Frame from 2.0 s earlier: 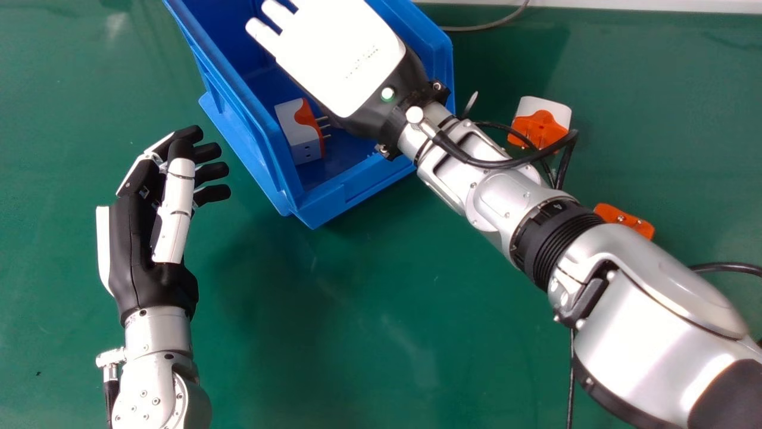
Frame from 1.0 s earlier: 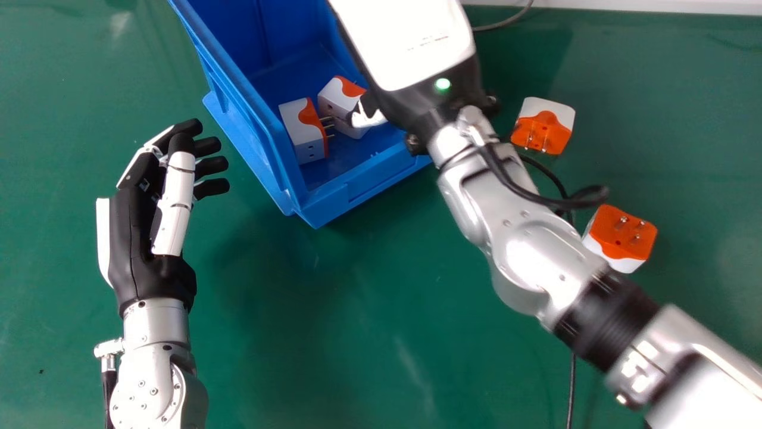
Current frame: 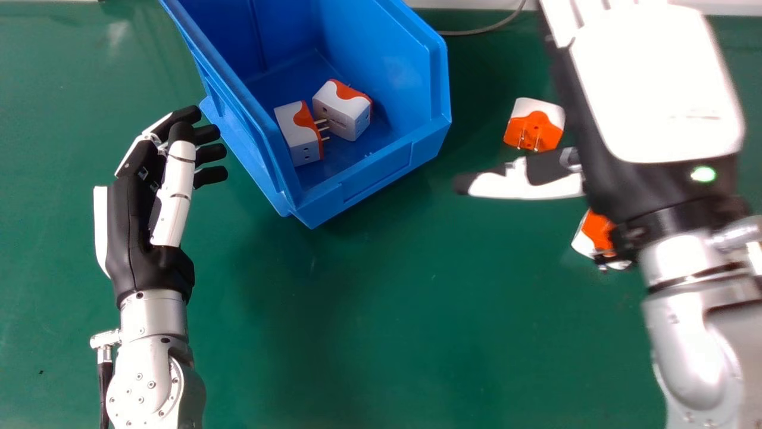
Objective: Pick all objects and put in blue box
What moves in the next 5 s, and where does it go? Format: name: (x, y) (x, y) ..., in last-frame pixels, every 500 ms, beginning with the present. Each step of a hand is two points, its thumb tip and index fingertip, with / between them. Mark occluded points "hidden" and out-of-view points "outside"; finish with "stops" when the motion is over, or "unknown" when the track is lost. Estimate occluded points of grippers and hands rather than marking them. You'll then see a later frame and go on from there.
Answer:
white and orange plug adapter: (619, 237) (619, 237) (619, 237) (619, 237) (620, 243) (623, 256) (620, 260) (605, 266) (605, 272) stops
left robot hand: (182, 125)/(196, 112) (176, 123)/(189, 108) (169, 122)/(182, 106) (165, 121)/(178, 106) (161, 120)/(174, 105) (161, 121)/(174, 107) (160, 120)/(174, 105) (159, 118)/(173, 104) (156, 117)/(173, 104) stops
right robot hand: (457, 185)/(542, 0) (530, 225)/(589, 4) (556, 279)/(577, 91) (569, 285)/(593, 134) (583, 290)/(598, 175) (595, 296)/(607, 206) (594, 296)/(605, 214) (582, 300)/(589, 226) (578, 295)/(589, 232) (573, 291)/(590, 232) (569, 288)/(589, 231)

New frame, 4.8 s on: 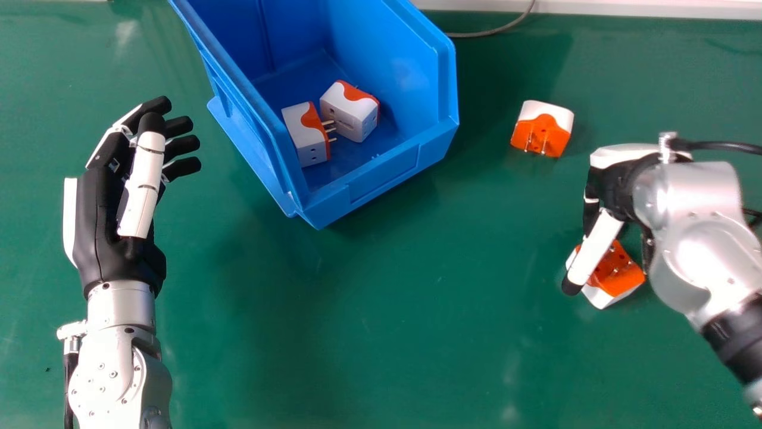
right robot hand: (569, 288)/(589, 231) (569, 287)/(589, 231) (570, 290)/(587, 234) (576, 290)/(586, 235) (582, 290)/(585, 236) (584, 286)/(584, 237) (586, 282)/(583, 238) (575, 289)/(570, 247) (563, 272)/(559, 227) (555, 256)/(553, 203) (559, 261)/(562, 180)

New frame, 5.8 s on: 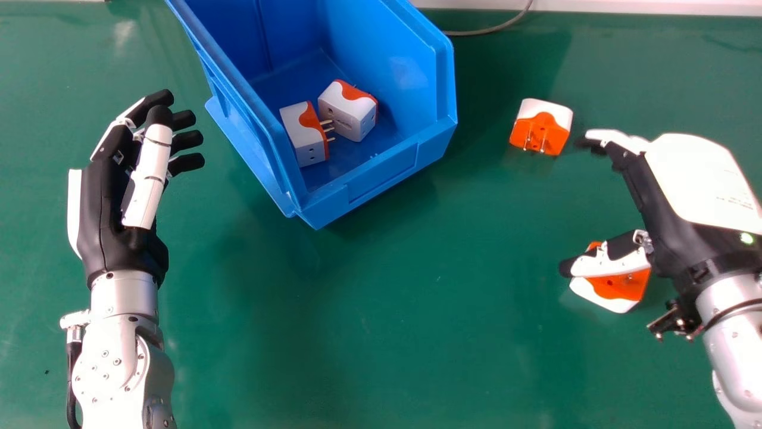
white and orange plug adapter: (611, 279) (611, 279) (611, 279) (611, 279) (611, 279) (611, 279) (611, 278) (611, 275) (608, 271) (606, 271) (596, 255)
left robot hand: (161, 108)/(169, 95) (159, 105)/(168, 92) (157, 103)/(166, 89) (155, 101)/(165, 87) (154, 98)/(164, 85) stops
right robot hand: (564, 268)/(576, 143) (557, 299)/(598, 160) (563, 320)/(605, 184) (570, 324)/(605, 189) (578, 327)/(600, 197) (590, 321)/(599, 200) (597, 319)/(598, 208) (603, 309)/(599, 217) (599, 302)/(597, 228) (594, 304)/(593, 234) (579, 289)/(582, 220)

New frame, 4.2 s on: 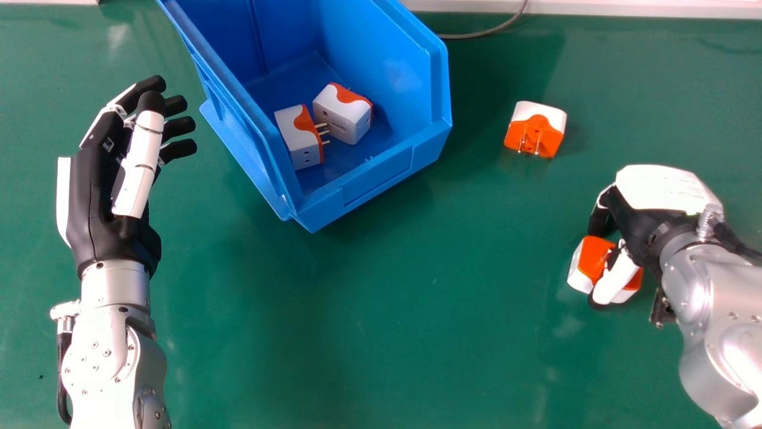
white and orange plug adapter: (605, 269) (606, 272) (590, 245) (574, 218) (559, 193) (533, 202) (455, 190) (405, 164) (365, 137) (350, 127) (353, 127)
white and orange plug adapter: (301, 132) (301, 132) (301, 132) (301, 132) (301, 132) (301, 132) (301, 132) (295, 128) (287, 123) stops
white and orange plug adapter: (345, 110) (345, 110) (345, 110) (345, 110) (345, 110) (345, 110) (345, 110) (344, 104) (342, 98) stops
left robot hand: (151, 94)/(162, 82) (151, 94)/(161, 82) (151, 94)/(160, 82) (150, 93)/(160, 81) (150, 92)/(160, 80) (162, 99)/(169, 86) (178, 105)/(181, 92) (181, 107)/(183, 94) stops
right robot hand: (596, 302)/(594, 231) (593, 305)/(592, 236) (570, 278)/(575, 209) (548, 251)/(559, 183) (528, 225)/(543, 155) (506, 235)/(513, 163) (437, 229)/(424, 157) (397, 180)/(371, 116) (367, 122)/(330, 67) (378, 90)/(359, 38) (416, 76)/(435, 22)

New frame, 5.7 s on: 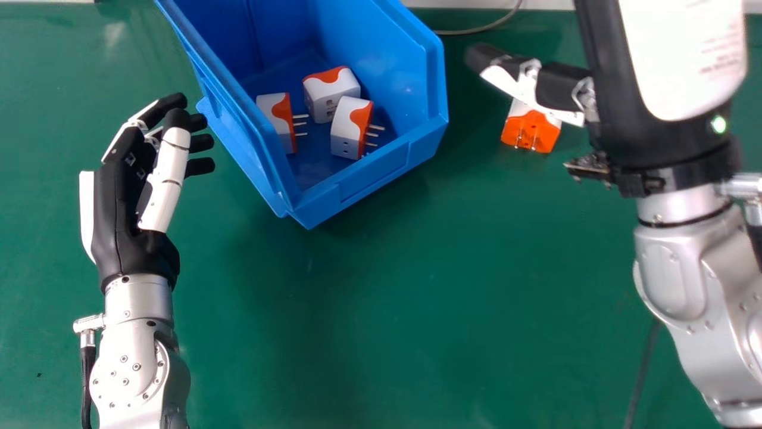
right robot hand: (470, 56)/(542, 0) (519, 70)/(588, 0) (542, 137)/(555, 63) (543, 180)/(542, 73) (540, 208)/(534, 70) (535, 222)/(532, 69) (535, 223)/(526, 79) (537, 201)/(512, 67) (548, 192)/(514, 65) (573, 206)/(533, 91) (571, 204)/(535, 92)

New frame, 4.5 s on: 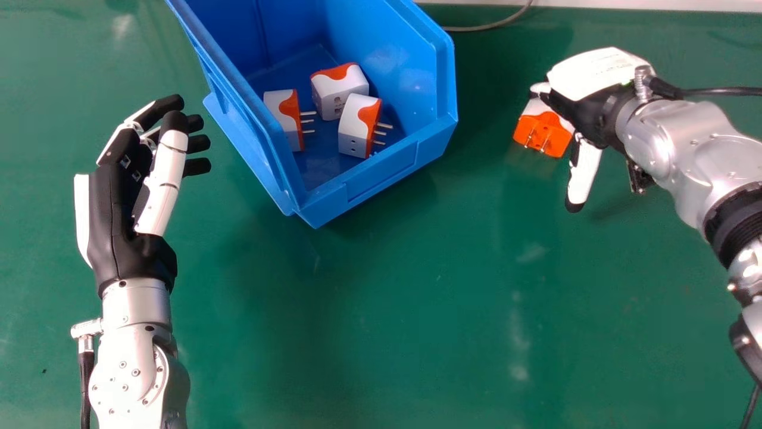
white and orange plug adapter: (356, 127) (356, 127) (356, 127) (356, 127) (356, 127) (363, 127) (370, 128) (377, 129) (383, 129) (389, 129) (389, 129)
white and orange plug adapter: (545, 127) (548, 129) (548, 130) (572, 174) (579, 179) (584, 181) (588, 184) (594, 187) (599, 189) (603, 191) (605, 191)
white and orange plug adapter: (281, 123) (281, 123) (281, 123) (281, 123) (281, 123) (288, 123) (294, 123) (301, 122) (307, 122) (313, 122) (313, 122)
white and orange plug adapter: (338, 93) (338, 93) (338, 93) (338, 93) (338, 93) (345, 93) (351, 93) (358, 93) (364, 93) (370, 93) (370, 93)
right robot hand: (573, 206)/(533, 91) (572, 204)/(535, 92) (567, 203)/(532, 95) (563, 234)/(518, 137) (568, 237)/(522, 142) (573, 238)/(526, 144) (581, 240)/(531, 148) (589, 241)/(539, 152) (596, 240)/(547, 154) (603, 238)/(554, 157) (603, 232)/(564, 167)

